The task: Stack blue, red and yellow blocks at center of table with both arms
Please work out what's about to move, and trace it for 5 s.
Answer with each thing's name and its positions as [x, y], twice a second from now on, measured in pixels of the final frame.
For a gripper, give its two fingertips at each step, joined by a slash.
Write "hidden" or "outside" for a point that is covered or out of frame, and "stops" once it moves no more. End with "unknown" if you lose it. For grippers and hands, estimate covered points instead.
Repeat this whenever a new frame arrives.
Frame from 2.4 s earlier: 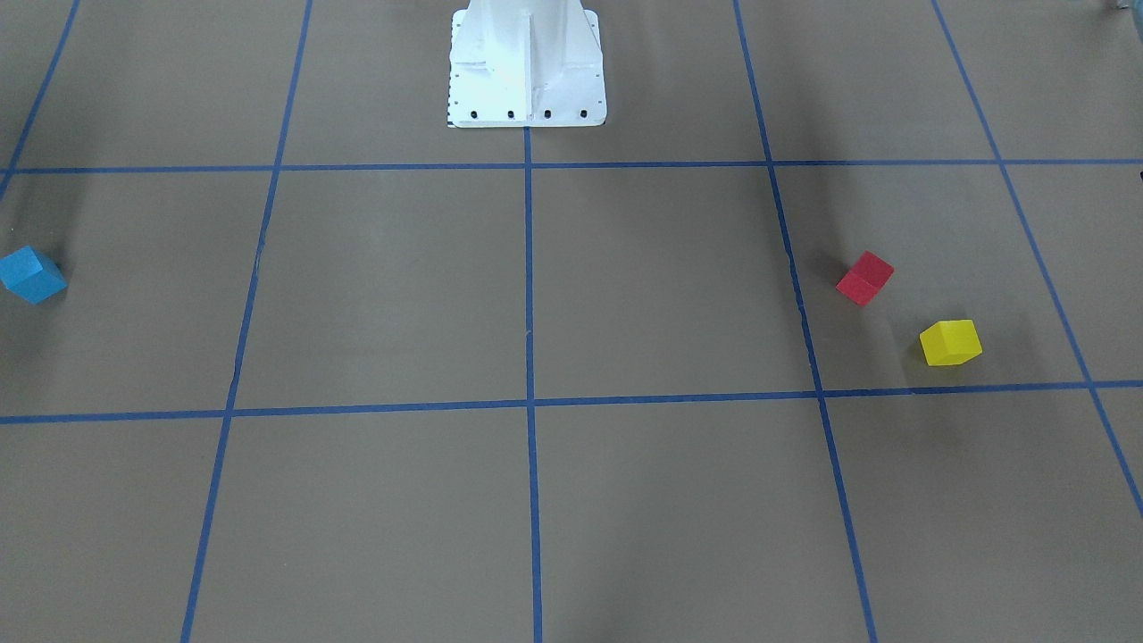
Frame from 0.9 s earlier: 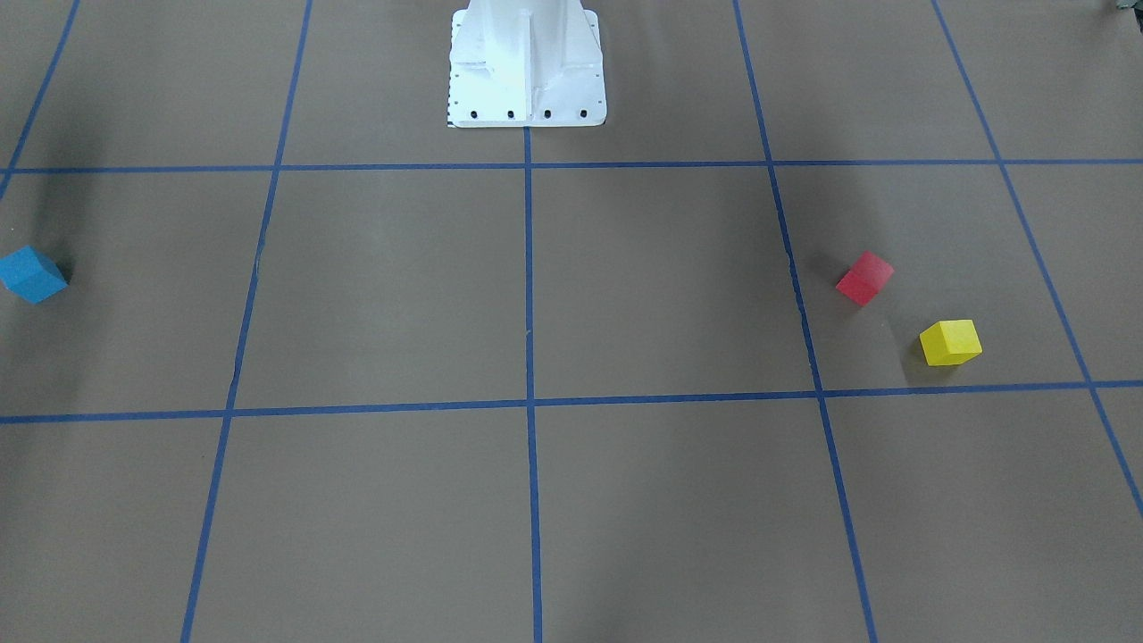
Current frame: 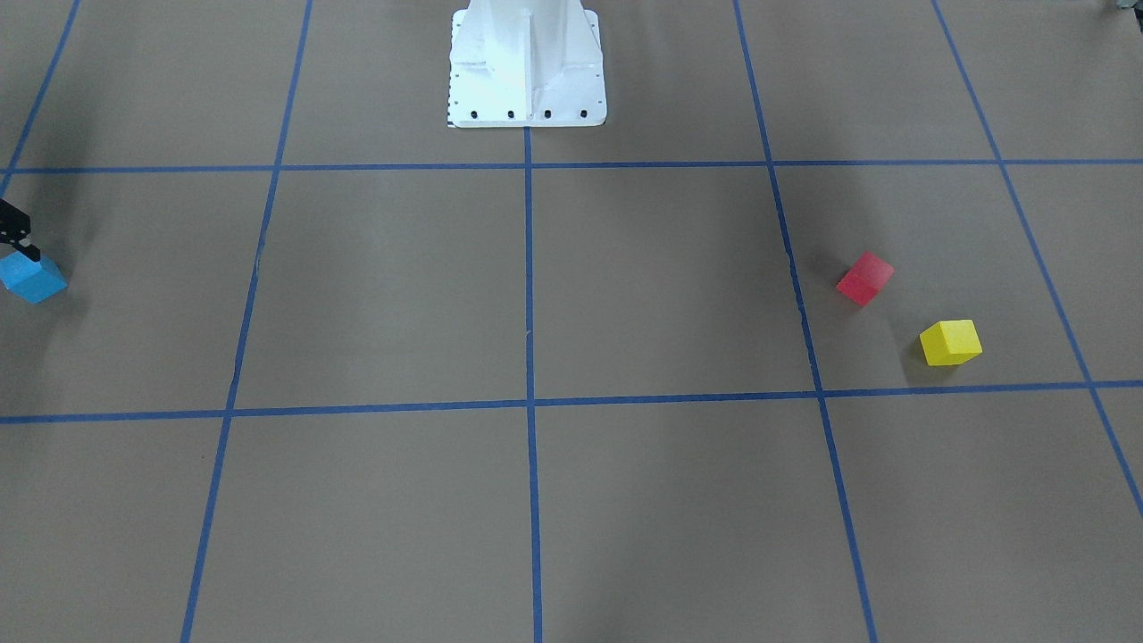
blue block: [32, 275] [40, 275] [57, 284] [151, 348] [383, 368] [490, 359] [511, 348] [530, 338] stops
robot's left gripper: outside outside outside outside outside outside outside outside outside [1093, 265]/[1016, 235] [940, 304]/[878, 273]
robot's right gripper: [42, 271]/outside [66, 276]/[8, 301] [76, 288]/[41, 304] [174, 353]/[135, 366] [409, 372]/[370, 378] [540, 355]/[503, 358] [554, 340]/[519, 343] [563, 346]/[500, 350] [439, 435]/[354, 438] outside outside

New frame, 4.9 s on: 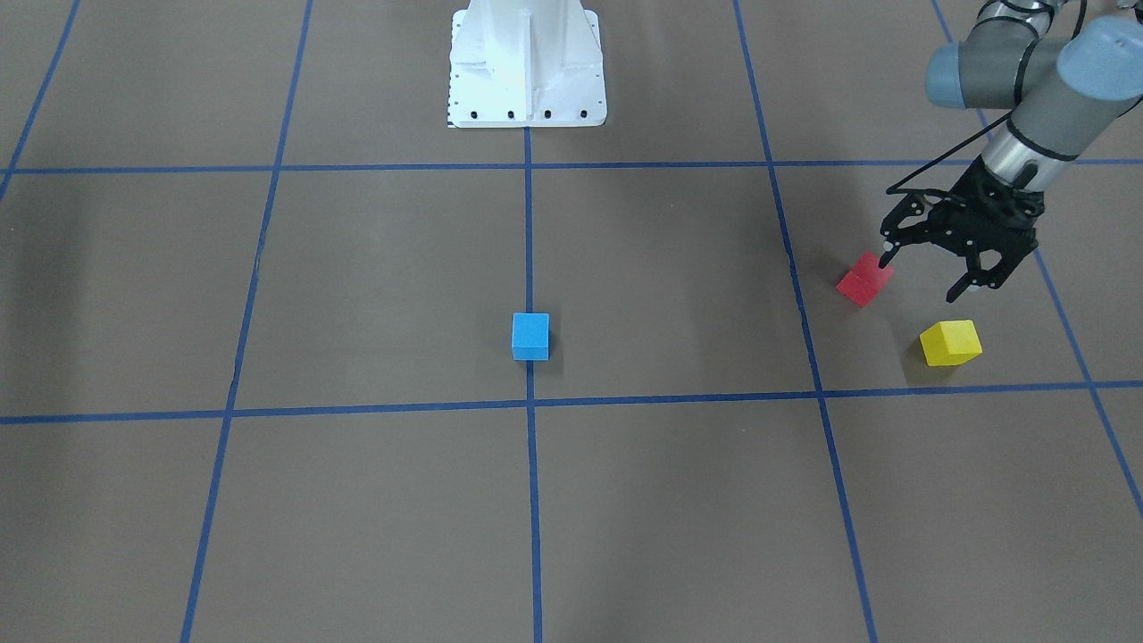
red block: [864, 279] [864, 279] [864, 279] [864, 279] [857, 277] [829, 272] [686, 286] [541, 300] [535, 307] [529, 314] [526, 319]
robot's left gripper: [947, 299]/[884, 268] [908, 317]/[853, 284] [901, 309]/[849, 274] [886, 303]/[838, 270] [869, 293]/[840, 273] [841, 288]/[807, 270] [714, 303]/[673, 293] [557, 318]/[516, 315] [545, 326]/[506, 323] [545, 333]/[506, 330] [542, 336]/[503, 334]

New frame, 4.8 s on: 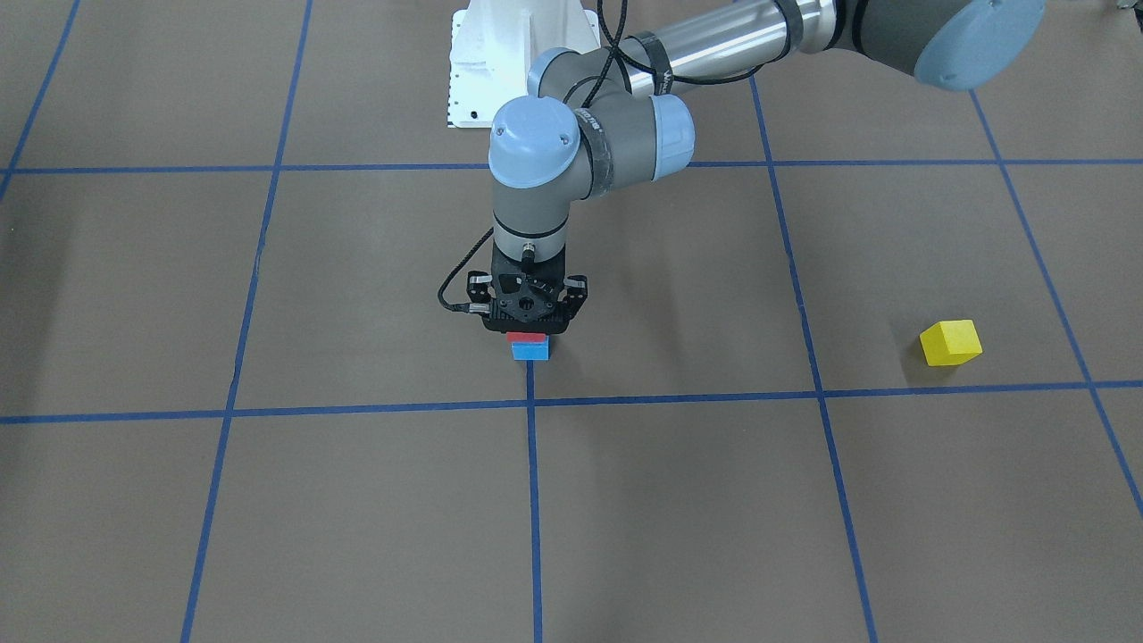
robot's left gripper: [543, 336]/[504, 334] [542, 337]/[503, 336] [546, 342]/[507, 340] [549, 343]/[511, 341] [560, 342]/[497, 337] [683, 360]/[612, 341] [934, 369]/[863, 339] [1016, 346]/[949, 341] [1013, 344]/[948, 343] [988, 342]/[925, 339] [982, 348]/[922, 344]

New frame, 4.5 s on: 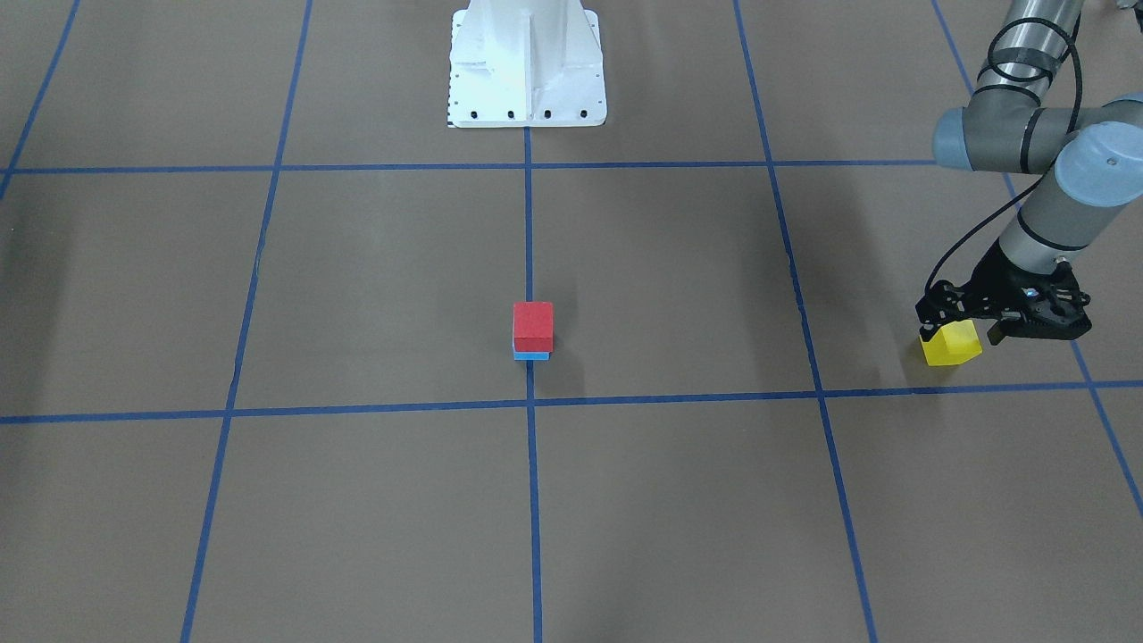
yellow block: [950, 343] [937, 338] [923, 334] [808, 315] [622, 286] [540, 292] [534, 298] [534, 303] stops
robot's left gripper: [988, 343]/[925, 339] [980, 348]/[921, 344] [946, 346]/[911, 342] [866, 326]/[824, 324] [646, 291]/[603, 293] [555, 297]/[512, 299] [546, 311]/[504, 313] [552, 316]/[511, 316] [553, 317]/[512, 317] [560, 314]/[499, 314] [621, 306]/[544, 302]

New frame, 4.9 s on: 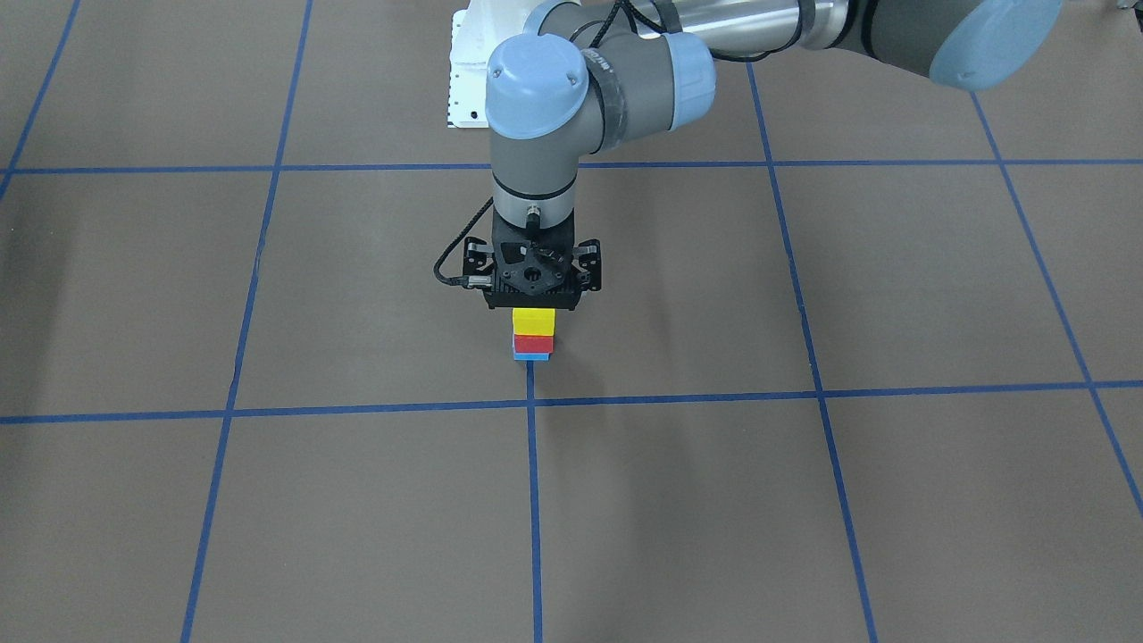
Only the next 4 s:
robot's left gripper: [601, 308]/[525, 304] [909, 295]/[823, 277] outside outside outside outside outside outside outside

